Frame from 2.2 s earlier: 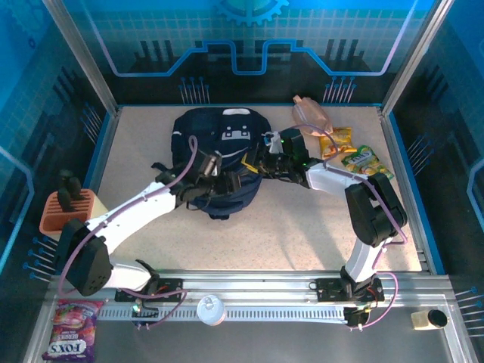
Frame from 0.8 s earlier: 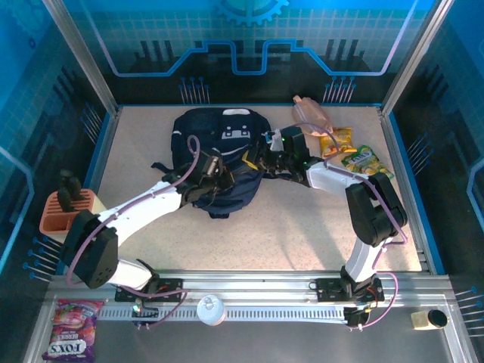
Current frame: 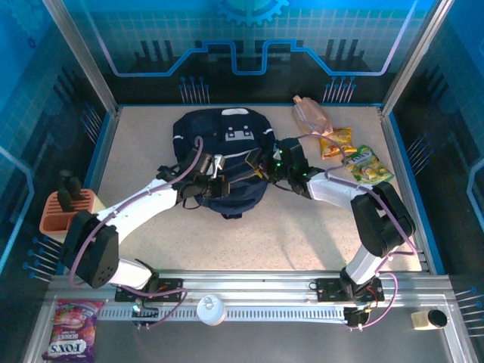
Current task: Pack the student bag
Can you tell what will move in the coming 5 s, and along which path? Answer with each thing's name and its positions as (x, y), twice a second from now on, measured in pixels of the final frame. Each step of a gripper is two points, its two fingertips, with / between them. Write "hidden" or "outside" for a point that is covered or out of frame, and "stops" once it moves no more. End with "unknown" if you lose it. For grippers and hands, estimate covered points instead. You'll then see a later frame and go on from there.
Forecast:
pink pencil case: (312, 116) (312, 116) (312, 116) (312, 116) (312, 116) (312, 116) (312, 116) (312, 116) (311, 117) (310, 120) (312, 127)
left gripper: (228, 184)/(228, 187) (232, 184)/(232, 187) (222, 187)/(222, 190) (204, 174)/(204, 177) (194, 157)/(194, 160) (188, 145)/(187, 153) (184, 147)/(183, 154) (187, 146)/(186, 152) (189, 146)/(188, 152) (194, 147)/(193, 153) (206, 148)/(205, 154)
right gripper: (246, 159)/(248, 163) (243, 160)/(245, 164) (251, 157)/(253, 160) (254, 156)/(256, 159) (255, 156)/(256, 159) (242, 155)/(243, 160) (279, 146)/(283, 152) (303, 126)/(308, 137) (310, 120)/(314, 132) (311, 126)/(314, 133) (315, 136)/(318, 142)

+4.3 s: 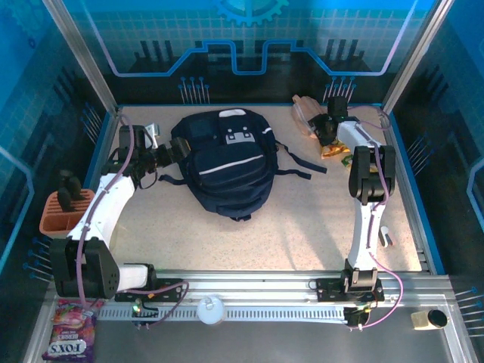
navy blue backpack: (227, 160) (227, 160) (227, 160) (227, 160) (227, 160) (227, 160) (227, 160) (226, 159) (227, 157) (232, 157) (237, 157)
pink pencil case: (309, 117) (311, 124) (313, 131) (313, 144) (310, 166) (309, 171) (310, 171) (311, 162) (308, 162) (287, 166) (259, 162)
left gripper: (189, 146)/(188, 152) (201, 147)/(200, 153) (213, 149)/(213, 155) (227, 156)/(225, 162) (242, 173)/(237, 178) (244, 178)/(238, 183) (246, 182)/(239, 186) (243, 182)/(239, 184) (242, 164)/(239, 166) (250, 150)/(248, 153) (260, 144)/(258, 147)
right gripper: (309, 123)/(312, 130) (313, 132)/(316, 139) (317, 142)/(320, 147) (319, 156)/(321, 160) (317, 175)/(319, 178) (318, 181)/(319, 186) (321, 182)/(321, 187) (322, 177)/(323, 181) (320, 178)/(321, 181) (303, 172)/(305, 176) (278, 158)/(279, 161)

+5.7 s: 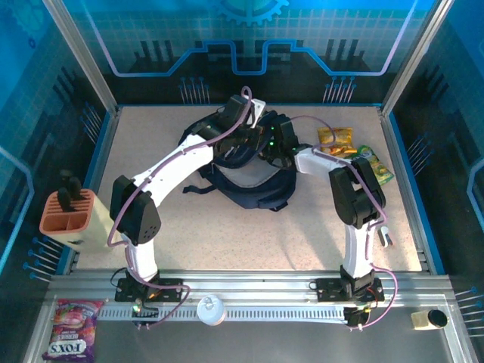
navy blue backpack: (240, 157) (240, 157) (241, 156) (242, 156) (242, 156) (242, 156) (245, 155) (250, 152) stops
left gripper: (262, 136)/(260, 139) (261, 135)/(259, 138) (264, 138)/(257, 147) (223, 138)/(213, 153) (206, 149)/(200, 161) (211, 154)/(207, 161) (216, 156)/(215, 159) (225, 157)/(224, 160) (230, 158)/(229, 161) stops
right gripper: (258, 152)/(259, 157) (266, 149)/(274, 163) (299, 152)/(309, 168) (290, 152)/(302, 167) (277, 155)/(289, 169) (271, 155)/(283, 167) (263, 152)/(275, 165) (259, 153)/(269, 166) (251, 160)/(258, 170) (235, 175)/(242, 179) (231, 178)/(238, 180)

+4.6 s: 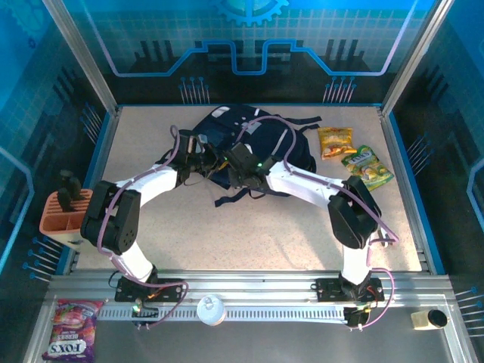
navy blue backpack: (253, 150) (253, 150) (253, 150) (253, 150) (253, 150) (246, 146) (233, 143) (225, 143) stops
left gripper: (230, 159)/(228, 161) (230, 159)/(228, 161) (230, 159)/(228, 161) (229, 158)/(227, 161) (228, 158)/(226, 161) (216, 149)/(212, 157) (206, 147)/(200, 161) (207, 154)/(204, 166) (210, 156)/(208, 162) stops
right gripper: (231, 178)/(238, 181) (231, 178)/(238, 179) (237, 182)/(240, 183) (242, 184)/(245, 185) (246, 186)/(249, 186) (245, 180)/(248, 182) (231, 176)/(233, 178) (217, 177)/(219, 178) (218, 179)/(220, 180) (236, 176)/(238, 178) (259, 170)/(260, 172)

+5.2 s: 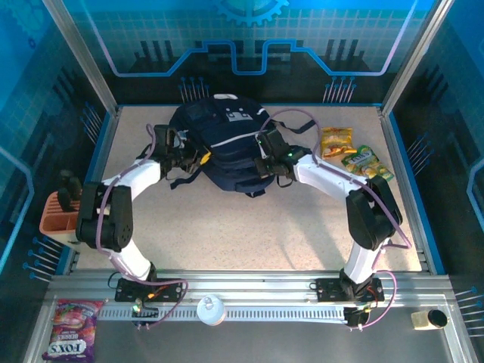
navy blue backpack: (226, 141) (229, 146) (231, 150) (231, 150) (231, 149) (231, 149) (230, 150) stops
left gripper: (210, 153)/(209, 156) (199, 146)/(195, 156) (195, 147)/(189, 161) (202, 159)/(198, 172) (203, 162)/(201, 167) (203, 161)/(202, 165) (201, 163)/(200, 167) (199, 166)/(197, 169) stops
right gripper: (259, 169)/(260, 172) (232, 176)/(234, 178) (214, 180)/(216, 182) (213, 179)/(215, 181) (217, 180)/(220, 183) (242, 185)/(244, 188) (247, 174)/(248, 177) (252, 163)/(253, 166) (257, 152)/(258, 155) (243, 153)/(246, 159) (233, 161)/(238, 166)

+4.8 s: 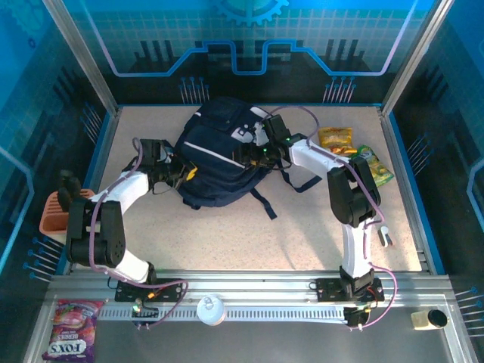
left gripper: (197, 168)/(195, 171) (197, 168)/(196, 171) (197, 168)/(196, 171) (197, 168)/(196, 171) (197, 167)/(196, 170) (197, 165)/(195, 169) (196, 164)/(194, 168) (196, 164)/(195, 168) (202, 164)/(200, 169) (212, 165)/(209, 172) (226, 168)/(223, 176)
right gripper: (234, 154)/(238, 161) (232, 173)/(237, 175) (237, 176)/(243, 176) (239, 178)/(244, 177) (239, 177)/(242, 177) (239, 174)/(241, 176) (238, 173)/(240, 175) (234, 179)/(236, 182) (232, 186)/(235, 188) (247, 167)/(250, 172) (253, 156)/(256, 162)

